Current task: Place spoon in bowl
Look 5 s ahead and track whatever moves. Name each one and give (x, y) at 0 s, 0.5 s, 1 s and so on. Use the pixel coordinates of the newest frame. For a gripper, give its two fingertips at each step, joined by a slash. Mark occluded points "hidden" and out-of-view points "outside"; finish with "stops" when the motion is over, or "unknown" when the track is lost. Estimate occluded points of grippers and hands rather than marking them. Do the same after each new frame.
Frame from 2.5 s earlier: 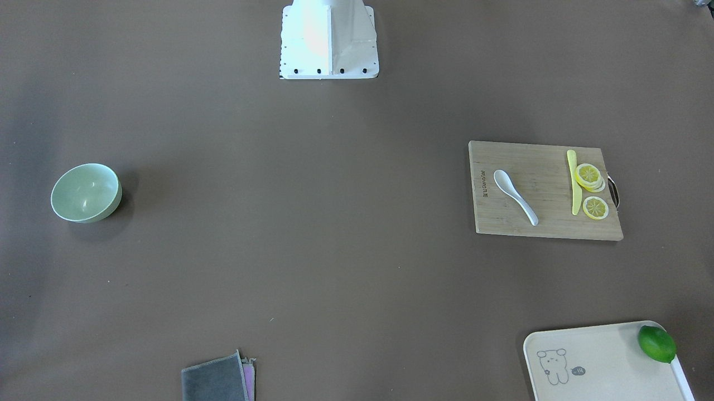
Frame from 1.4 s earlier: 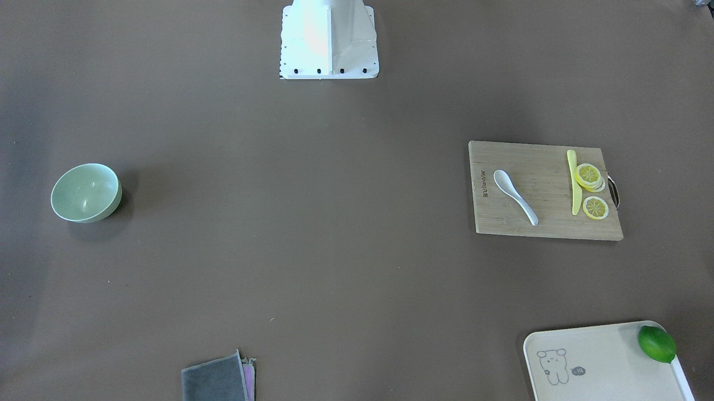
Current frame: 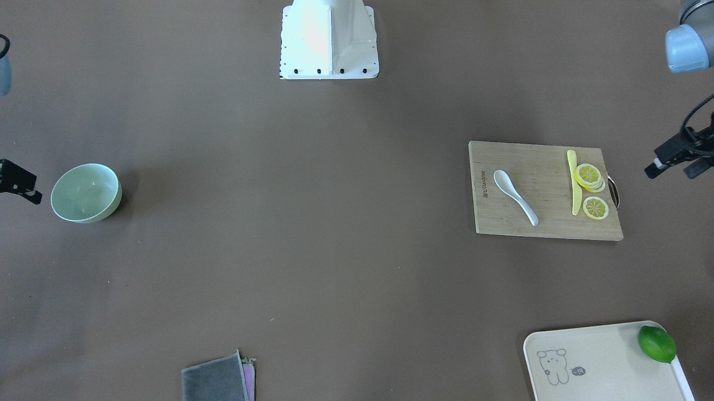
light green bowl: (86, 193) (86, 193) (86, 193) (93, 191) (101, 189) (132, 186) (206, 182) (280, 178) (332, 174) (337, 172) (343, 171)
robot's left gripper: (684, 176)/(647, 176) (616, 182)/(581, 186) (606, 184)/(572, 188) (605, 184)/(570, 189) (605, 186)/(570, 192) (567, 185)/(536, 192) (539, 194)/(513, 200) (534, 199)/(511, 205) (531, 200)/(512, 205) (529, 202)/(514, 206) (523, 204)/(517, 205)
robot's right gripper: (41, 199)/outside (83, 191)/(44, 196) (73, 191)/(35, 195) (72, 191)/(43, 193) (72, 190)/(54, 192) (104, 191)/(103, 191) (223, 184)/(221, 184) (290, 174)/(288, 173) (311, 171)/(310, 171) (316, 168)/(314, 168) (321, 165)/(318, 165)

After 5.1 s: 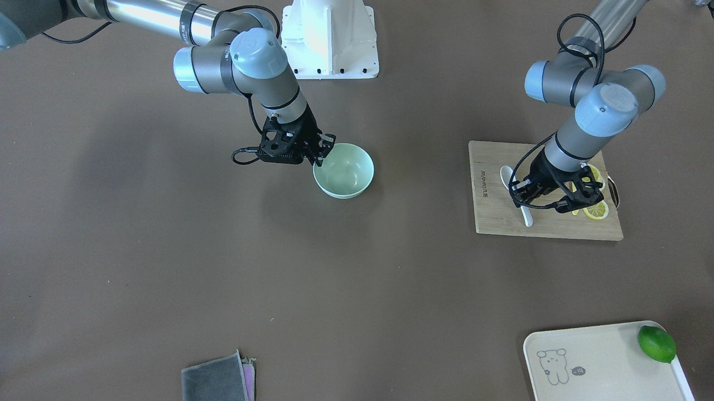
white spoon: (515, 194) (465, 188) (421, 183) (389, 183) (356, 182) stops
robot's left gripper: (522, 204)/(517, 205) (487, 202)/(481, 203) (416, 190)/(410, 191) (364, 172)/(358, 173) (370, 169)/(348, 173) (441, 183)/(404, 185) (592, 193)/(550, 187) outside/(687, 168) outside stops
robot's right gripper: (323, 165)/(318, 165) (306, 164)/(278, 162) (222, 180)/(183, 180) (180, 186)/(140, 188) (175, 185)/(135, 187) (144, 192)/(102, 194) (37, 203)/outside outside outside outside outside

